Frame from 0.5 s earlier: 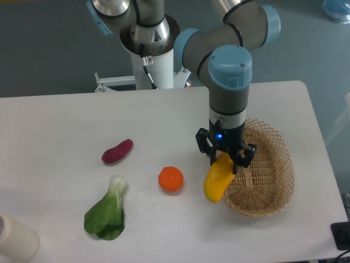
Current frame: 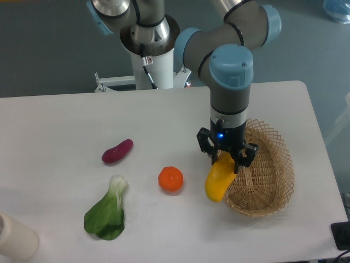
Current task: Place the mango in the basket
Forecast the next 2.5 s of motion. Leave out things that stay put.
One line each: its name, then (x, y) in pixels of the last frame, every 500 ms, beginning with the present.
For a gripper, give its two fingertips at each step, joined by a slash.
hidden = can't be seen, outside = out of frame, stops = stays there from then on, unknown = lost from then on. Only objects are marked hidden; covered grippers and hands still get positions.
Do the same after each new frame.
yellow mango: (220, 177) (240, 163) (259, 172) (252, 175) stops
gripper: (235, 170)/(215, 163) (254, 159)/(235, 151) (275, 167)/(257, 158) (264, 171)/(247, 162) (265, 171)/(246, 161) (274, 172)/(246, 158)

